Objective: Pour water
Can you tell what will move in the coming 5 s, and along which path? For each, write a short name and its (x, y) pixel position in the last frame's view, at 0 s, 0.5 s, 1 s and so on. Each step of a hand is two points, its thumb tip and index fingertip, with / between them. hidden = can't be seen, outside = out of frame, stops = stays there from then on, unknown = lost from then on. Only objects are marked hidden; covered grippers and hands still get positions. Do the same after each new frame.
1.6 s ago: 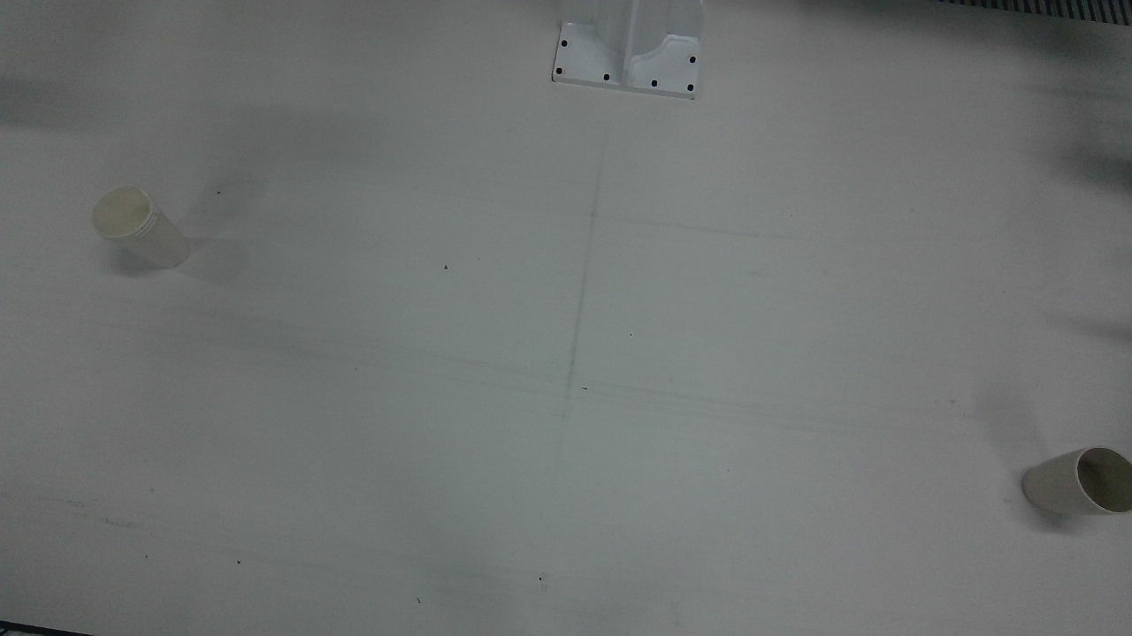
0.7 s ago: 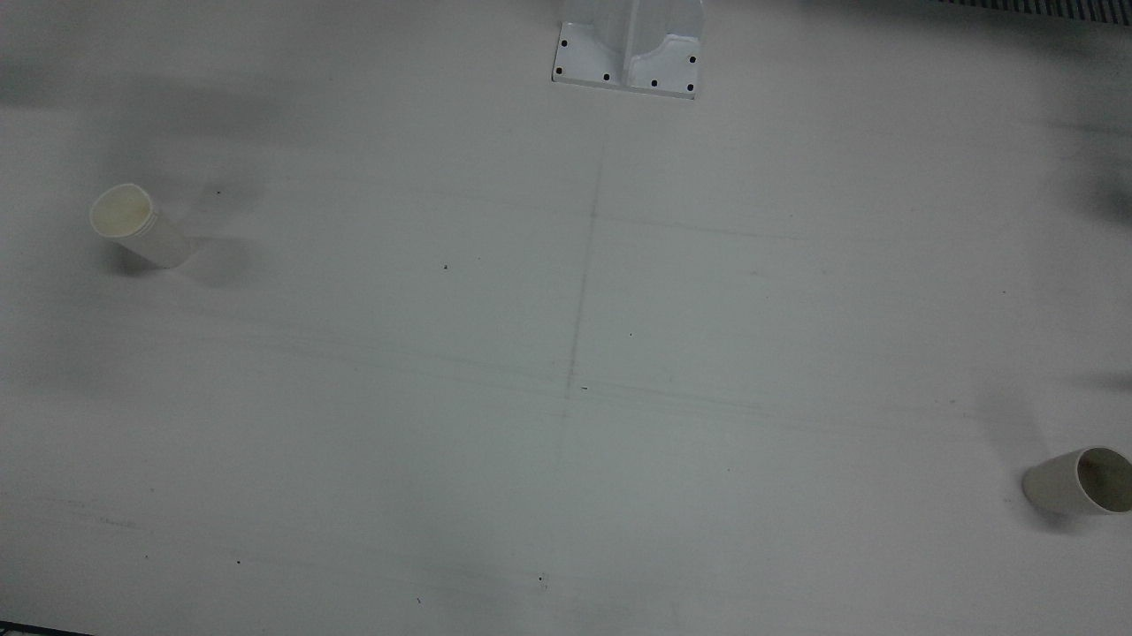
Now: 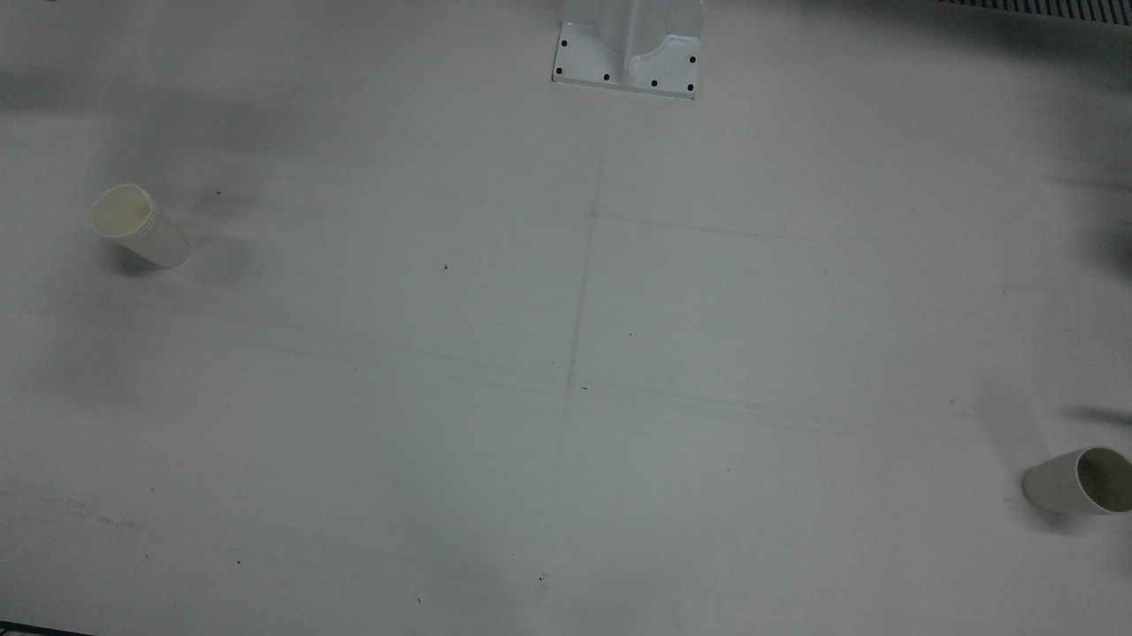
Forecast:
left robot hand: outside outside outside outside outside outside outside outside (19, 182)/(0, 300) (58, 168)/(1, 289) (103, 155)/(9, 278)
right robot hand: outside outside (1098, 406)/(1130, 574) (1077, 416)/(1119, 581) (1041, 433)/(1098, 592) (1033, 446)/(1072, 552) (1038, 456)/(1051, 504) (1043, 458)/(1055, 507) (1048, 459)/(1059, 510) (1059, 458)/(1070, 509) (1072, 455)/(1083, 506)

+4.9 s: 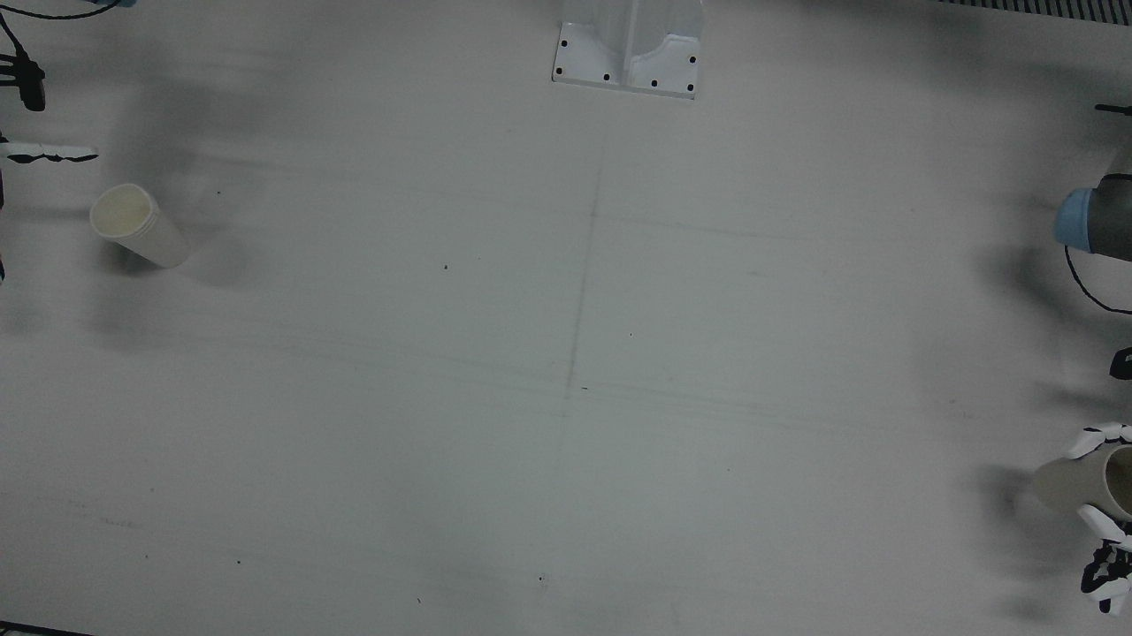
white paper cup: (141, 226) (148, 226) (155, 226) (160, 223) (154, 192) (147, 162) (104, 89) (53, 4) (136, 60) (219, 116) (311, 173)
beige cup: (1095, 482) (1102, 479) (1110, 475) (1117, 471) (1122, 468) (1127, 464) (1103, 467) (1063, 470) (930, 426) (796, 382) (678, 342)
left robot hand: (97, 154)/(2, 277) (136, 165)/(48, 282) (175, 176)/(94, 287) (208, 184)/(135, 286) (200, 171)/(139, 240) (192, 159)/(142, 195) outside outside outside outside (275, 99)/(310, 161)
right robot hand: (1070, 456)/(1081, 507) (1081, 452)/(1094, 503) (1092, 448)/(1107, 500) (1102, 445)/(1118, 496) outside outside outside (1025, 438)/(1031, 491) (904, 391)/(893, 441) (784, 344)/(755, 392) (679, 301)/(632, 350)

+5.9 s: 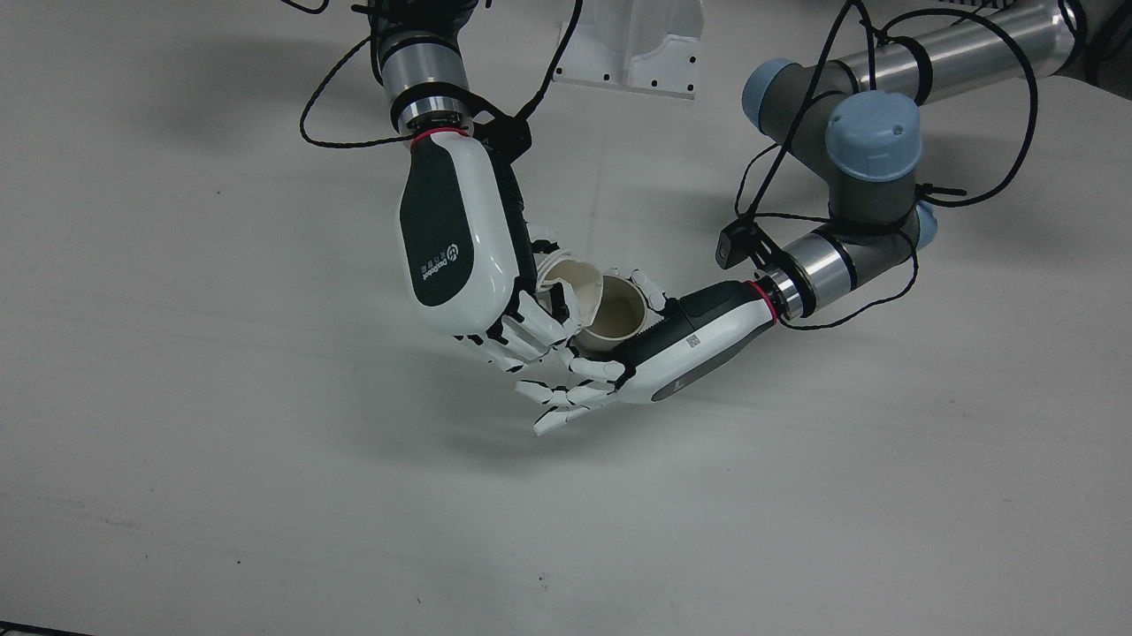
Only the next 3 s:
beige cup: (610, 313) (753, 365) (896, 417) (1026, 463) (1057, 463) (1088, 463) (1100, 465)
right robot hand: (633, 272)/(564, 352) (754, 327)/(710, 393) (874, 381)/(857, 435) (984, 430)/(990, 472) (1021, 433)/(1028, 474) (1058, 437)/(1066, 476) (1068, 439)/(1079, 477)

